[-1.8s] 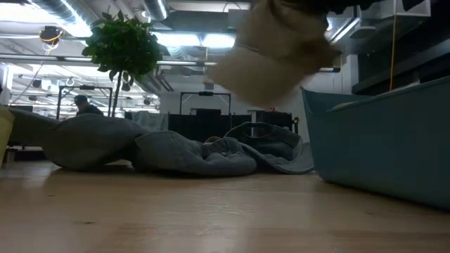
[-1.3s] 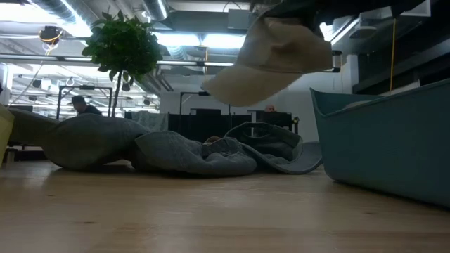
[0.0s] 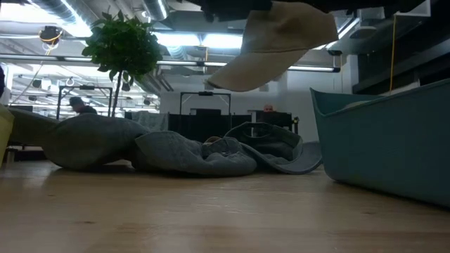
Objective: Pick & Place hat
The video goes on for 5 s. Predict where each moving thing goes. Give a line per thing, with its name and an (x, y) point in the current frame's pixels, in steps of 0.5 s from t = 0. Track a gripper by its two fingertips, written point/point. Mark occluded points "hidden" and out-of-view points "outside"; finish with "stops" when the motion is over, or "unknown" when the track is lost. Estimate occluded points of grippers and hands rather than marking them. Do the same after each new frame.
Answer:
tan baseball cap: (278, 42) (266, 43) (255, 44) (247, 43) (235, 35) (231, 27) (229, 30) (243, 21) (246, 20) (246, 16) (249, 14)
robot's left gripper: (262, 16)/(270, 8) (266, 14)/(267, 14) (243, 22)/(243, 22) (245, 27)/(245, 27) (231, 26)/(231, 26) (231, 8)/(231, 8) (223, 15)/(223, 15) (236, 4)/(236, 4) outside outside outside
robot's right gripper: outside/(264, 1) outside (266, 3)/(266, 9) outside/(271, 8) (272, 2)/(271, 23) outside/(267, 8) outside/(270, 6) outside (262, 10)/(272, 18) outside/(276, 4) outside

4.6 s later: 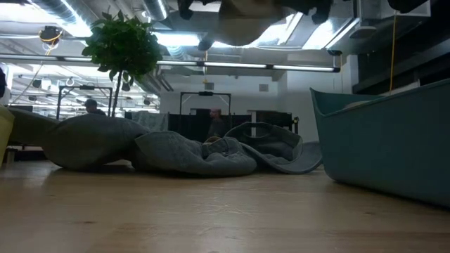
tan baseball cap: (246, 15) (250, 14) (240, 21) (243, 21) (243, 18) (243, 14) (256, 16) (277, 14) (311, 5) (355, 4) (390, 16)
robot's right gripper: outside outside/(237, 3) (224, 5)/(239, 5) (230, 6)/(240, 6) (236, 6)/(237, 6) (237, 1)/(237, 1) outside outside outside outside outside

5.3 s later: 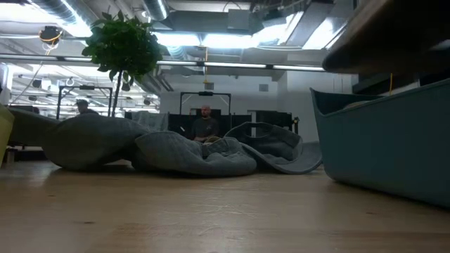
tan baseball cap: (401, 34) (403, 44) (405, 53) (406, 63) (405, 64) (404, 71) (401, 88) stops
robot's left gripper: outside outside outside outside outside outside outside outside outside (153, 11)/outside (149, 17)/outside
robot's right gripper: outside outside outside outside outside outside (412, 85)/(409, 86) (407, 65)/(403, 67) (368, 6)/(363, 10) outside/(329, 3) outside/(317, 16)

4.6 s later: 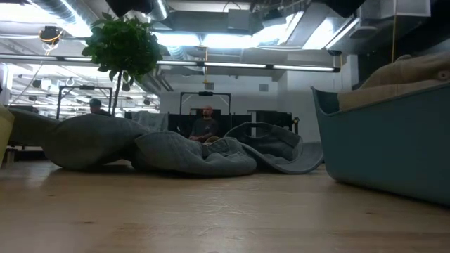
dark grey baseball cap: (83, 139) (83, 139) (83, 139) (84, 125) (86, 108) (88, 91) (137, 55) (186, 18) (205, 4) (198, 4) (196, 11)
light grey baseball cap: (193, 155) (193, 155) (193, 155) (194, 155) (196, 155) (197, 155) (191, 153) (185, 152) stops
robot's left gripper: (150, 14)/outside (149, 17)/outside (119, 75)/(102, 67) (95, 132)/(78, 137) (86, 136)/(86, 136) (119, 46)/(119, 46) outside outside outside outside outside
robot's right gripper: outside/(329, 0) outside/(314, 20) outside/(307, 25) (323, 22)/(306, 49) (324, 29)/(306, 55) (325, 31)/(307, 56) (278, 17)/(271, 36) outside outside outside outside

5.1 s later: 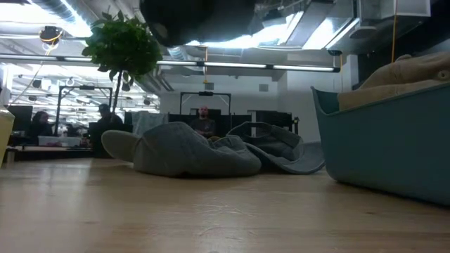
dark grey baseball cap: (195, 13) (197, 23) (199, 33) (199, 36) (199, 14) (221, 9) (226, 1) (225, 1) (224, 1) stops
robot's right gripper: (246, 4)/(247, 4) (232, 21)/(232, 21) (250, 30)/(251, 30) (260, 13)/(260, 13) outside outside outside outside outside/(282, 0) outside outside

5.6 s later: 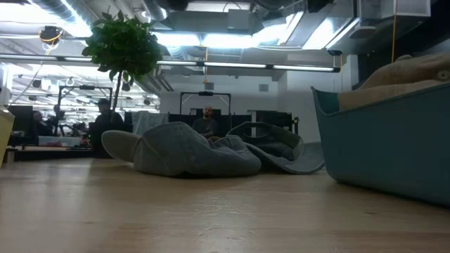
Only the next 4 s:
dark grey baseball cap: (221, 0) (221, 0) (225, 0) (199, 8) (205, 17) (220, 14) (218, 11) (211, 10) (208, 16)
robot's right gripper: outside outside outside (267, 14)/(266, 17) outside/(261, 3) outside outside outside outside

